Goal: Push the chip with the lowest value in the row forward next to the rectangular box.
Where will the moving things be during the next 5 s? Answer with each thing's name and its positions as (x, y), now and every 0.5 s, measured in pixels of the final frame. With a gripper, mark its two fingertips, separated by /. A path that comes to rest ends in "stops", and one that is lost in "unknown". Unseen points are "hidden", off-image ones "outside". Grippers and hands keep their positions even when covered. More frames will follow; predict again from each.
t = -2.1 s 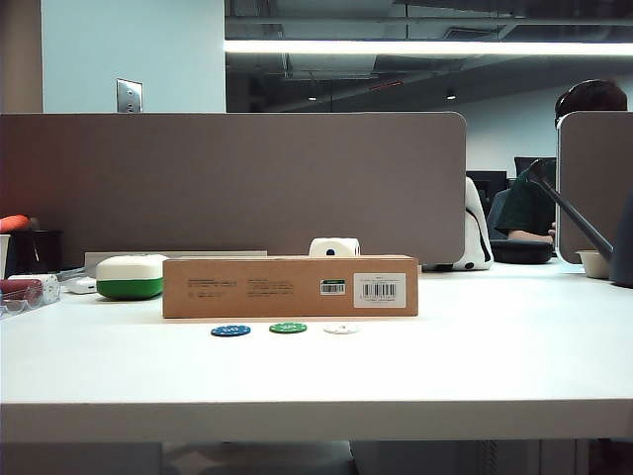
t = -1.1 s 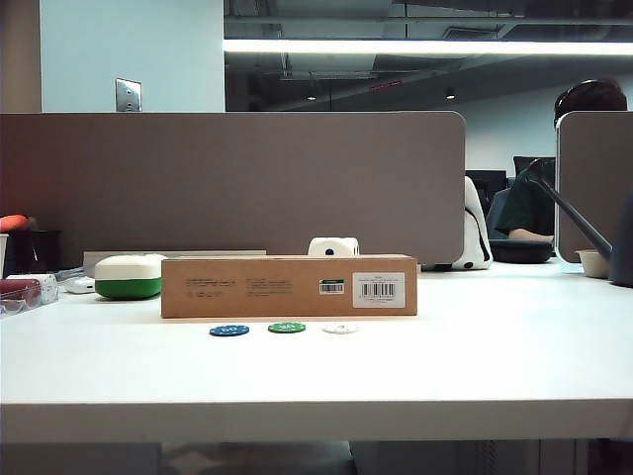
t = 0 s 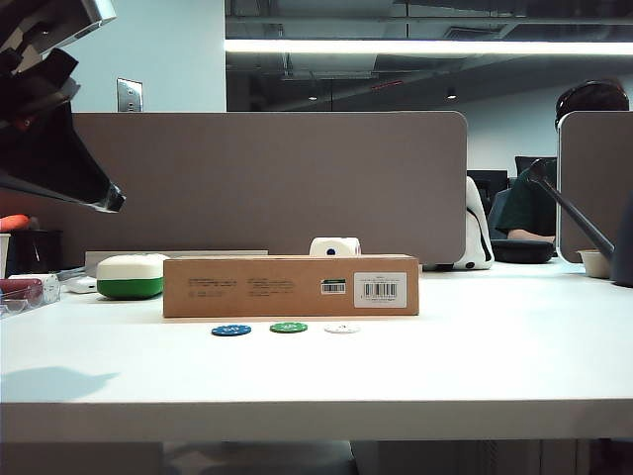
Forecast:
white poker chip: (341, 329) (341, 329) (341, 329) (341, 329) (341, 329) (341, 328) (337, 325) (337, 321) (346, 318) stops
robot's right gripper: outside (483, 10)/(483, 10) (322, 235)/(322, 235) (342, 338)/(342, 338) (342, 327)/(342, 327) (346, 327)/(346, 327) (343, 334)/(343, 334) (326, 336)/(326, 336) (343, 330)/(343, 330) (340, 331)/(340, 331) (364, 258)/(364, 258)

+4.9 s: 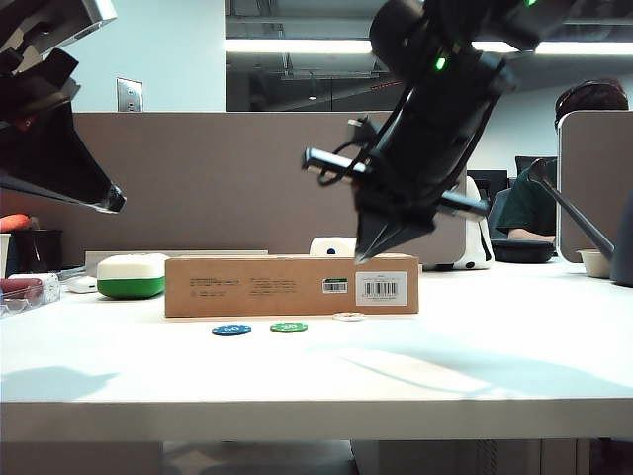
robot's left gripper: (121, 202)/(121, 202) (121, 202)/(121, 202) (120, 199)/(120, 199) (58, 135)/(58, 135) (8, 38)/(8, 38) outside outside outside outside stops
robot's right gripper: (356, 264)/(356, 264) (407, 187)/(407, 187) (446, 18)/(446, 18) outside stops

